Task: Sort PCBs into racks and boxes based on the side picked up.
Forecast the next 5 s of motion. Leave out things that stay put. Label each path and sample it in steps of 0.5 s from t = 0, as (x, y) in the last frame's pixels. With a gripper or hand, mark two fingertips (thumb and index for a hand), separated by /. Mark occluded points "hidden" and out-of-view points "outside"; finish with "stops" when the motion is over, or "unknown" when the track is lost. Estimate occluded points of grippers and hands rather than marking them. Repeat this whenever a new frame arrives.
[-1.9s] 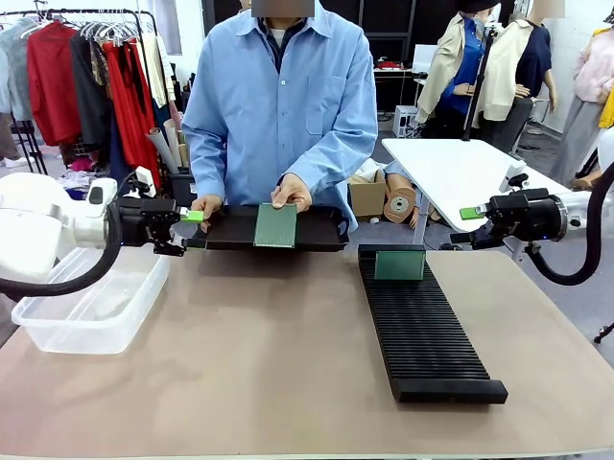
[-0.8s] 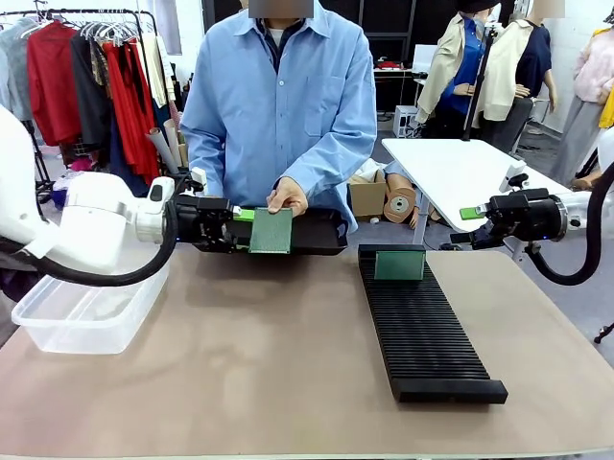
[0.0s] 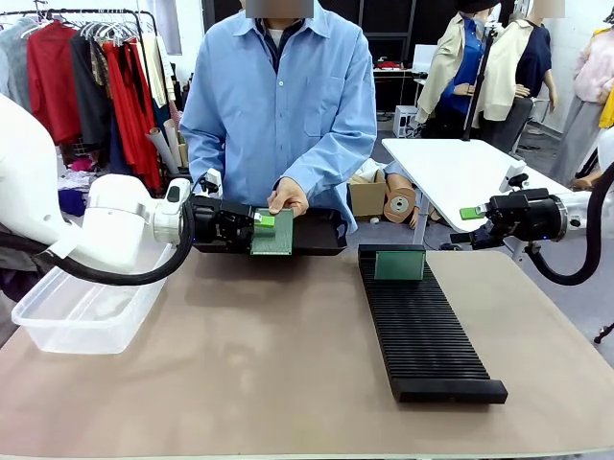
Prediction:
green circuit board: (272, 232) (271, 232) (271, 233) (271, 233) (271, 233) (271, 233) (271, 234) (271, 234) (264, 227) (223, 218) (172, 225)
hand on the right: (272, 211)/(282, 214) (272, 212)/(282, 215) (272, 213)/(282, 215) (272, 212)/(282, 215) (300, 208)/(305, 217) (343, 210)/(339, 223) (347, 219)/(336, 228) (346, 218)/(335, 227) (352, 220)/(341, 229) (357, 222)/(345, 231) (360, 223)/(348, 231)
robot's left gripper: (274, 224)/(273, 239) (276, 231)/(275, 234) (276, 233)/(276, 234) (275, 234)/(275, 234) (275, 234)/(275, 234) (275, 234)/(275, 234) (275, 234)/(275, 234) (275, 234)/(275, 234) (268, 227)/(268, 228) (227, 215)/(227, 215) (169, 216)/(169, 216)

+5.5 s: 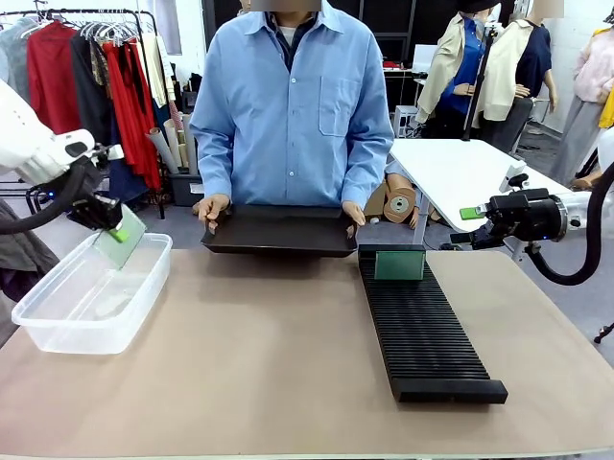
green circuit board: (119, 237) (114, 257) (109, 277) (117, 289) (118, 300) (119, 305) stops
robot's left gripper: (126, 236)/(125, 236) (108, 265)/(107, 265) (111, 277)/(110, 277) (121, 289)/(118, 289) (129, 291)/(110, 294) (127, 269)/(95, 273) (124, 265)/(90, 267) (124, 267)/(90, 269) (125, 267)/(91, 269) (140, 238)/(118, 253) (135, 216)/(130, 237)

